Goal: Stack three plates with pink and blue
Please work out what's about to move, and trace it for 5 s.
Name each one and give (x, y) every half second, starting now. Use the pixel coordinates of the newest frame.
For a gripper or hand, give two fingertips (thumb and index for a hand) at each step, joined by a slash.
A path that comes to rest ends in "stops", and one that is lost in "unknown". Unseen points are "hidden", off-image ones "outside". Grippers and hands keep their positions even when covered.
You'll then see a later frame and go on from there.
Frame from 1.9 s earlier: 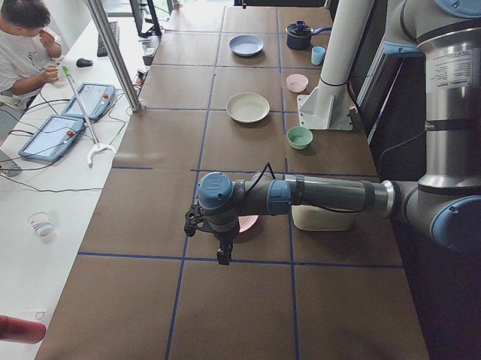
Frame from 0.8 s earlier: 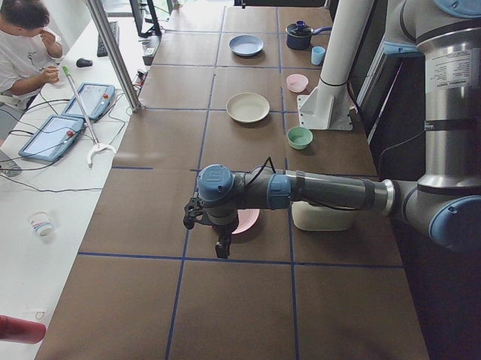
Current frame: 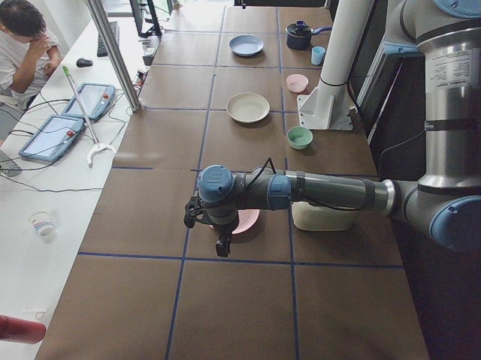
pink plate: (232, 209) (232, 209) (232, 209) (232, 209) (232, 209) (231, 207) (228, 197) (224, 187) (227, 141) (236, 116) (246, 109)
human hand on the left: (38, 37)/(43, 32) (37, 38)/(42, 33) (36, 38)/(41, 33) (36, 41)/(41, 35) (46, 49)/(51, 51) (52, 56)/(57, 63) (48, 60)/(55, 65) (45, 63)/(52, 68) stops
human hand on the right: (45, 68)/(47, 74) (46, 69)/(47, 75) (46, 70)/(48, 75) (47, 71)/(49, 76) outside outside outside (32, 67)/(37, 76) stops
robot's left gripper: (227, 252)/(233, 225) (227, 247)/(232, 221) (226, 250)/(229, 226) (229, 244)/(230, 221) (229, 240)/(230, 218) (229, 241)/(230, 221) (231, 239)/(232, 228) (227, 219)/(227, 217) (224, 158)/(224, 157) (244, 122)/(244, 121) (251, 120)/(251, 119)

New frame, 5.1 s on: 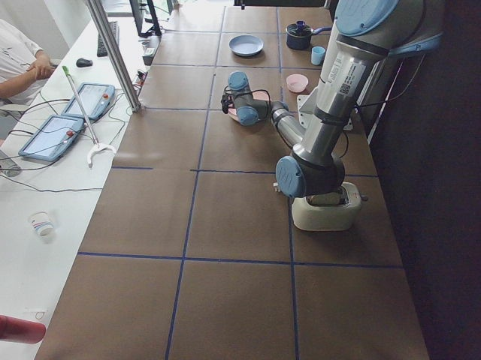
blue plate: (246, 45) (246, 45) (246, 45) (246, 45) (244, 46) (239, 50) (234, 54) (239, 71) (245, 89) (248, 103) (248, 105)
robot's left gripper: (251, 119)/(251, 118) (246, 118)/(246, 109) (242, 120)/(242, 103) (243, 120)/(242, 102) (243, 119)/(242, 102) (243, 119)/(242, 101) (245, 120)/(244, 102) (243, 120)/(242, 102) (243, 120)/(241, 102) (243, 120)/(241, 102) (242, 128)/(240, 110)
robot's right gripper: (244, 10)/(240, 4) (244, 10)/(240, 5) (245, 18)/(242, 14) (245, 32)/(243, 27) (245, 39)/(245, 34) (245, 39)/(245, 38) (237, 44)/(237, 44) (234, 64)/(234, 64) (244, 83)/(245, 83) (248, 89)/(248, 88) (246, 80)/(248, 79)

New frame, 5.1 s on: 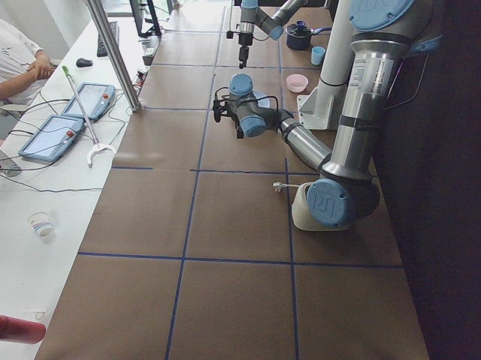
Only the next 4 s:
robot's left gripper: (240, 136)/(239, 118) (231, 178)/(235, 159) (217, 214)/(226, 193) (224, 234)/(232, 210) (227, 241)/(234, 216) (228, 243)/(235, 218) (228, 243)/(235, 218) (232, 249)/(237, 223) (234, 256)/(237, 230)
robot's right gripper: (243, 70)/(245, 68) (233, 35)/(234, 32) (238, 11)/(235, 5) (241, 5)/outside stops

